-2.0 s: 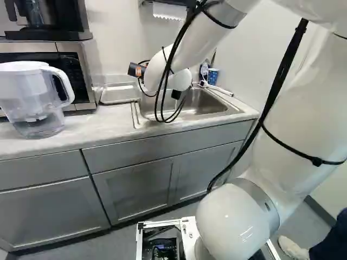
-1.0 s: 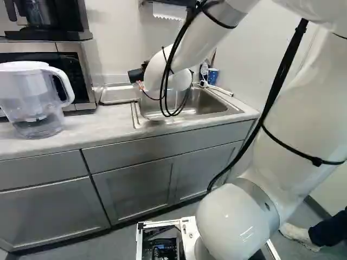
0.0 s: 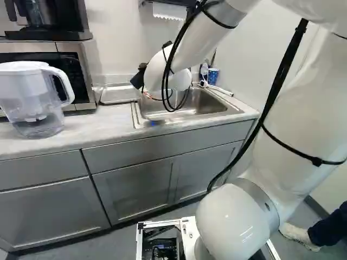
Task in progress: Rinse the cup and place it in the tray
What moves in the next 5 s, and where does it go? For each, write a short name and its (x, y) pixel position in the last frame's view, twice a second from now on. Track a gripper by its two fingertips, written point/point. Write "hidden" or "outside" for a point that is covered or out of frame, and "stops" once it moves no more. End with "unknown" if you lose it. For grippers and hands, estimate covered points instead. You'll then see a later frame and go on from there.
dark blue cup: (144, 75) (145, 76) (146, 76) (146, 76) (143, 76) (136, 75) (130, 74) (128, 76) (126, 79) stops
black two-finger gripper: (144, 67)/(153, 76) (142, 68)/(153, 74) (141, 70)/(153, 73) (140, 71)/(153, 72) (136, 71)/(150, 71) (130, 70)/(143, 70) (123, 70)/(137, 69) (121, 73)/(135, 72) (120, 76)/(133, 75) (118, 78)/(134, 77) (115, 78)/(137, 77)

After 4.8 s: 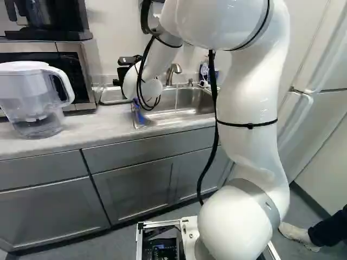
black two-finger gripper: (115, 79)/(137, 78) (113, 76)/(139, 75) (113, 72)/(138, 71) (113, 67)/(139, 67) (116, 64)/(141, 63) (119, 60)/(144, 60) (124, 55)/(149, 55) (131, 49)/(156, 50) (139, 45)/(164, 46) (146, 43)/(170, 44) (153, 41)/(177, 43)

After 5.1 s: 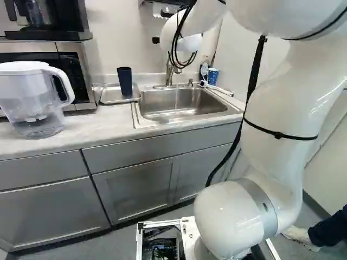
black two-finger gripper: (154, 41)/(178, 42) (153, 42)/(177, 43) (150, 43)/(173, 44) (148, 44)/(172, 44) (147, 47)/(171, 46) (147, 49)/(171, 48) (147, 51)/(171, 49) (147, 52)/(171, 50) (147, 51)/(171, 49) (149, 48)/(173, 46) (155, 49)/(179, 47)

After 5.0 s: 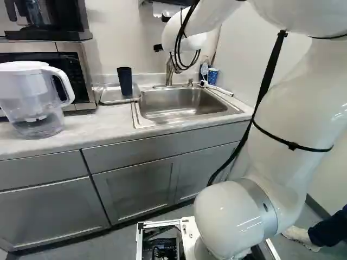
black two-finger gripper: (155, 49)/(179, 47) (162, 51)/(186, 48) (166, 57)/(191, 55) (168, 70)/(194, 68) (171, 85)/(197, 83) (172, 88)/(198, 86) (173, 91)/(198, 89) stops

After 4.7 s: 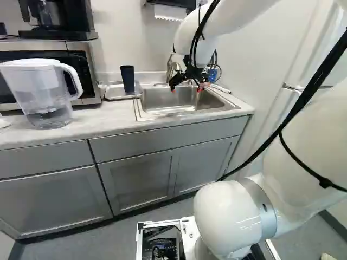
dark blue cup: (128, 79) (131, 77) (133, 75) (139, 74) (144, 72) (150, 71) stops
black two-finger gripper: (173, 93)/(198, 92) (173, 93)/(198, 92) (173, 93)/(198, 92) (173, 93)/(198, 92) (173, 93)/(198, 92) (173, 93)/(198, 92) (173, 93)/(198, 92) (173, 93)/(198, 92) (173, 95)/(198, 94) (172, 97)/(198, 97) (171, 100)/(197, 100)

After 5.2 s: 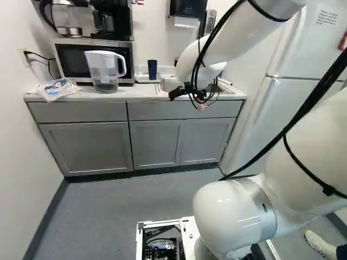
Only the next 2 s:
black two-finger gripper: (171, 101)/(197, 101) (172, 106)/(199, 106) (173, 110)/(202, 112) (174, 115)/(204, 117) (176, 117)/(206, 121)

